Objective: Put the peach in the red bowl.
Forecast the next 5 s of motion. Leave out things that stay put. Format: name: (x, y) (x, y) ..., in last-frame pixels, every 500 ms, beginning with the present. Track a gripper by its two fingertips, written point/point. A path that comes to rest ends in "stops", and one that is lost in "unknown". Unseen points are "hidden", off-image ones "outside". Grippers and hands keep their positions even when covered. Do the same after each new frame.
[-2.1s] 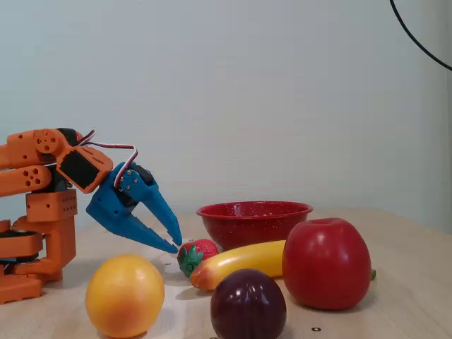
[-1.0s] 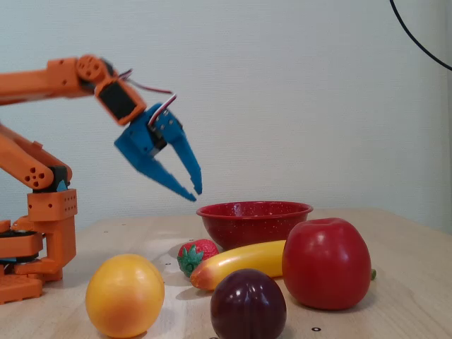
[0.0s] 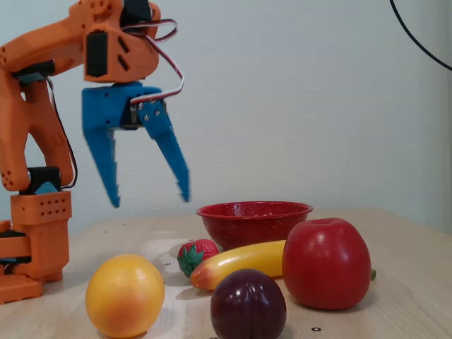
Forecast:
blue robot gripper: (117, 206)/(186, 201) (69, 234)/(194, 194) (76, 282)/(209, 225) (76, 297)/(209, 241) (76, 317)/(209, 262) (78, 332)/(210, 276) (79, 333)/(202, 288) (79, 333)/(193, 298) (80, 335)/(189, 303) (83, 332)/(183, 306) (87, 327)/(180, 304)

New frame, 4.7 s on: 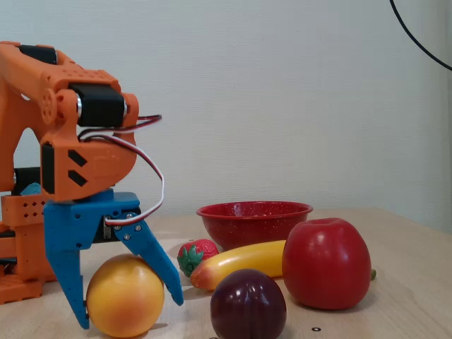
yellow-orange peach: (125, 296) (126, 296) (126, 296) (160, 223) (195, 149) (221, 94) (234, 114) (243, 179) (253, 215) (268, 220) (275, 220)
blue robot gripper: (87, 328)/(181, 304) (87, 327)/(180, 304) (87, 327)/(180, 304) (126, 254)/(213, 226) (166, 182)/(246, 147) (201, 126)/(265, 85) (220, 141)/(267, 106) (226, 197)/(271, 178) (232, 220)/(279, 198) (226, 173)/(270, 141) (200, 160)/(229, 136)

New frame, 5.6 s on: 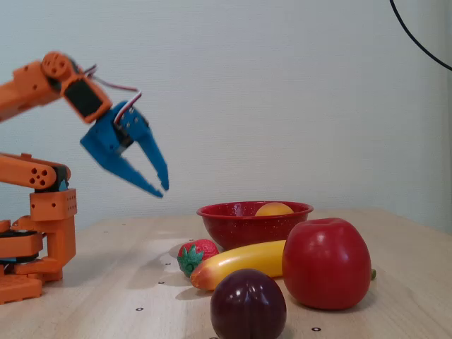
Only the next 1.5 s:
blue robot gripper: (162, 196)/(167, 189) (186, 230)/(189, 222) (192, 232)/(195, 224) (184, 241)/(187, 234)

